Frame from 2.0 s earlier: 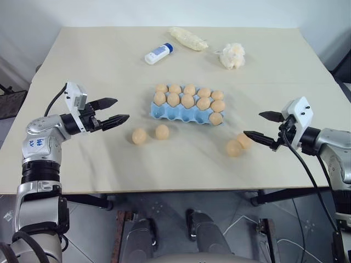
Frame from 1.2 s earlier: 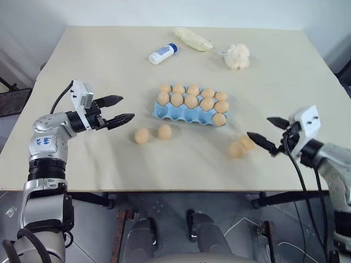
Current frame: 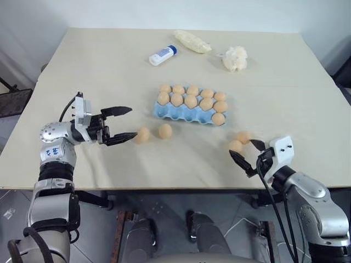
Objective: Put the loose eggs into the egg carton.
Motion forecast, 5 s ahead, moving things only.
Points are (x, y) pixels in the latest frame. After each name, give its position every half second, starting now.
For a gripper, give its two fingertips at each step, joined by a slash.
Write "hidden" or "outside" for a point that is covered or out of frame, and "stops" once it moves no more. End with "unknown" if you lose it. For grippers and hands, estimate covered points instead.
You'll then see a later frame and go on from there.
brown egg: (236, 147) (237, 148) (236, 148) (236, 148) (236, 148) (231, 146) (212, 110) (203, 111) (202, 116) stops
brown egg: (243, 138) (247, 140) (246, 139) (246, 140) (247, 140) (246, 138) (241, 141) (234, 148) (229, 152) (237, 147) (239, 144)
left gripper: (133, 109)/(138, 133) (135, 118)/(139, 142) (135, 117)/(139, 141) (135, 117)/(139, 140) (135, 116)/(139, 140) (134, 116)/(139, 139) (133, 114)/(138, 138) (134, 113)/(139, 137) stops
right gripper: (250, 140)/(229, 150) (243, 134)/(223, 145) (241, 137)/(221, 147) (239, 140)/(220, 151) (238, 141)/(220, 150) (236, 140)/(220, 146) (217, 103)/(201, 110) (201, 101)/(187, 111) (216, 94)/(197, 108) (257, 125)/(238, 142) (270, 144)/(248, 158)

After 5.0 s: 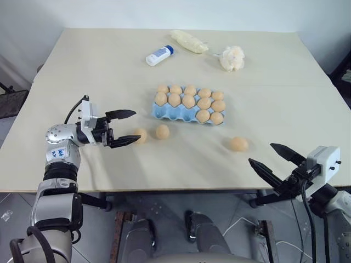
brown egg: (203, 116) (203, 116) (203, 116) (203, 116) (201, 116) (199, 116) (195, 114) stops
brown egg: (239, 144) (238, 146) (237, 147) (237, 146) (224, 126) (211, 106) (184, 104) (177, 113) stops
brown egg: (140, 136) (139, 136) (139, 136) (139, 136) (137, 137) (135, 137) (132, 138) stops
brown egg: (162, 132) (162, 132) (162, 132) (162, 133) (160, 133) (158, 133) (155, 133) stops
left gripper: (137, 112)/(141, 136) (136, 111)/(141, 133) (124, 115)/(131, 136) (113, 120)/(120, 141) (108, 121)/(115, 141) (103, 122)/(110, 142) (105, 123)/(112, 145) (107, 124)/(114, 146) (109, 121)/(119, 141) (111, 118)/(126, 136) (114, 116)/(133, 131)
right gripper: (270, 144)/(248, 158) (257, 138)/(235, 151) (250, 135)/(228, 145) (240, 137)/(220, 146) (227, 118)/(211, 125) (215, 98)/(201, 105) (185, 96)/(175, 105) (184, 94)/(168, 109) (199, 103)/(187, 121) (217, 114)/(211, 137) (235, 126)/(235, 153)

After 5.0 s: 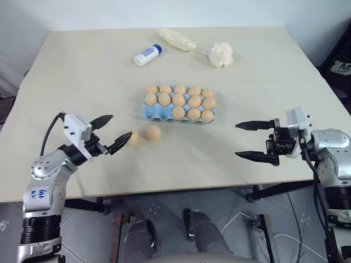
brown egg: (132, 138) (131, 138) (131, 134) (127, 133) (131, 115) (155, 96) (166, 103) (168, 111) stops
left gripper: (114, 116)/(133, 131) (123, 121)/(141, 134) (127, 124)/(143, 136) (125, 125)/(140, 134) (128, 108)/(144, 116) (152, 88)/(168, 98) (163, 93)/(177, 104) (161, 91)/(174, 108) (130, 107)/(142, 126) (115, 128)/(127, 147) (148, 122)/(161, 138)
right gripper: (235, 126)/(235, 153) (234, 124)/(233, 151) (233, 128)/(232, 154) (233, 127)/(231, 152) (233, 120)/(230, 146) (235, 112)/(228, 137) (239, 116)/(230, 139) (239, 113)/(230, 136) stops

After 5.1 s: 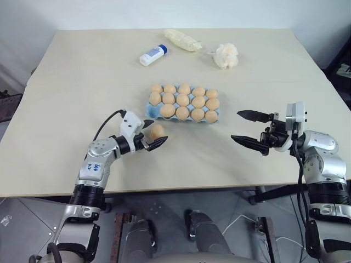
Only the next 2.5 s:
brown egg: (157, 131) (155, 127) (139, 92) (150, 106) (154, 109) (154, 110)
left gripper: (155, 121)/(168, 136) (152, 119)/(168, 129) (137, 84)/(154, 93) (149, 94)/(165, 105) (141, 95)/(154, 109) (135, 98)/(145, 114)

